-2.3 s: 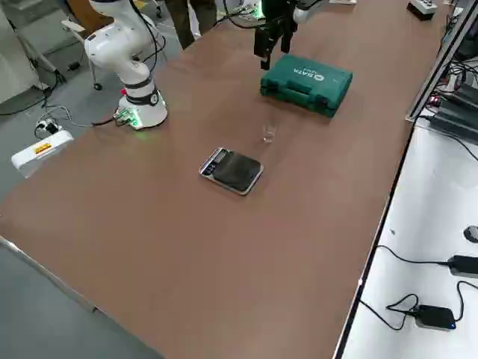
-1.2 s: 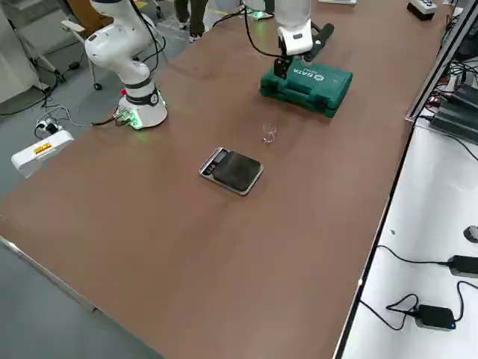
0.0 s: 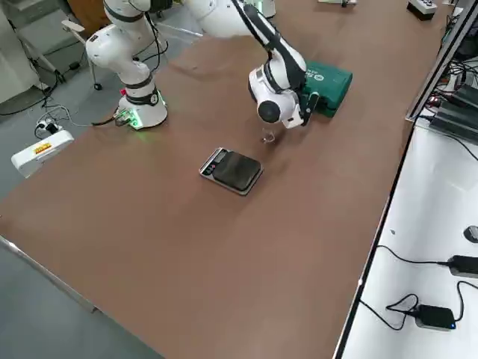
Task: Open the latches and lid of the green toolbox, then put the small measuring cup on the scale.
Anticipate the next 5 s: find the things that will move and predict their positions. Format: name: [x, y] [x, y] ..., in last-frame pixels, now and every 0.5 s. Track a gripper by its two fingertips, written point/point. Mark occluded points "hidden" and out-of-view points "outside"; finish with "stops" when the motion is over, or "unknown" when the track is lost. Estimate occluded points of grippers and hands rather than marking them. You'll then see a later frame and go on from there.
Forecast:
green toolbox: [306, 85] [306, 85] [306, 85] [306, 85] [307, 85] [308, 85] [309, 85] [310, 84] [311, 81] [312, 76] [314, 71]
left gripper: [290, 100]/[294, 89] [291, 100]/[296, 89] [293, 99]/[297, 88] [294, 99]/[297, 90] [294, 97]/[297, 90] [296, 94]/[298, 88] [301, 86]/[304, 80] [304, 76]/[307, 70] [306, 64]/[309, 58] [308, 52]/[310, 46] [311, 40]/[314, 34]
right gripper: [343, 7]/[346, 7] [339, 13]/[342, 13] [335, 19]/[338, 20] [333, 25]/[336, 26] [333, 28]/[336, 28] [333, 28]/[336, 28] [335, 27]/[338, 28] [336, 27]/[339, 28] [335, 29]/[338, 30] stops

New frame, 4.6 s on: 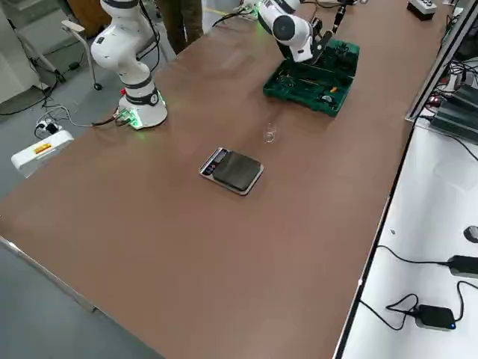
green toolbox: [312, 76] [315, 70] [317, 65] [318, 63] [320, 62] [320, 61] [320, 61] [320, 61] [319, 63] stops
left gripper: [308, 49]/[311, 43] [312, 37]/[314, 31] [316, 25]/[318, 20] [320, 21]/[323, 14] [324, 20]/[328, 11] [317, 22]/[324, 11] [295, 30]/[305, 16] [272, 37]/[287, 21] [272, 41]/[288, 24] [277, 45]/[294, 28] [280, 49]/[297, 32]
right gripper: [332, 33]/[335, 34] [332, 30]/[335, 31] [332, 27]/[335, 28] [334, 25]/[337, 26] [337, 22]/[340, 23] [338, 20]/[341, 21] [339, 19]/[342, 20] [339, 18]/[342, 19] [338, 21]/[341, 21] [337, 24]/[340, 25] [335, 27]/[338, 27]

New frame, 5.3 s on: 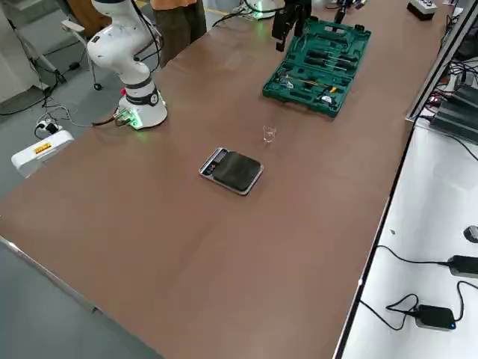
green toolbox: [317, 67] [316, 72] [315, 74] stops
left gripper: [280, 51]/[298, 35] [279, 73]/[294, 59] [275, 92]/[289, 78] [271, 111]/[284, 96] [269, 124]/[281, 110] [270, 127]/[281, 115] [270, 129]/[280, 119] [270, 130]/[278, 122] [271, 132]/[276, 126] stops
right gripper: [335, 28]/[338, 28] [335, 31]/[338, 31] [333, 35]/[336, 35] [332, 39]/[335, 39] [333, 38]/[336, 38] [338, 29]/[341, 29] outside outside outside outside outside

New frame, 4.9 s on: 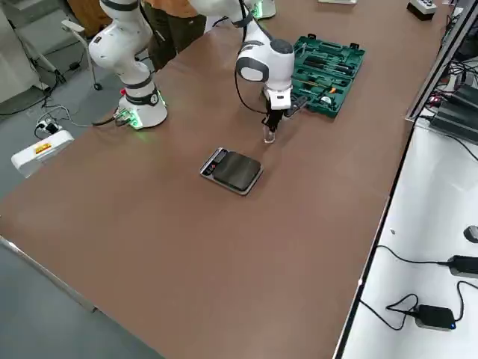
small clear measuring cup: [269, 133] [270, 131] [271, 129] [262, 134] [249, 147] [240, 161] [238, 165] stops
left gripper: [272, 132]/[275, 127] [272, 129]/[275, 125] [273, 127]/[276, 123] [264, 131]/[267, 127] [252, 143]/[255, 138] [240, 156]/[243, 151] [238, 160]/[241, 155] [237, 162]/[240, 156] [236, 159]/[243, 151] [248, 135]/[259, 123] [261, 110]/[275, 94]

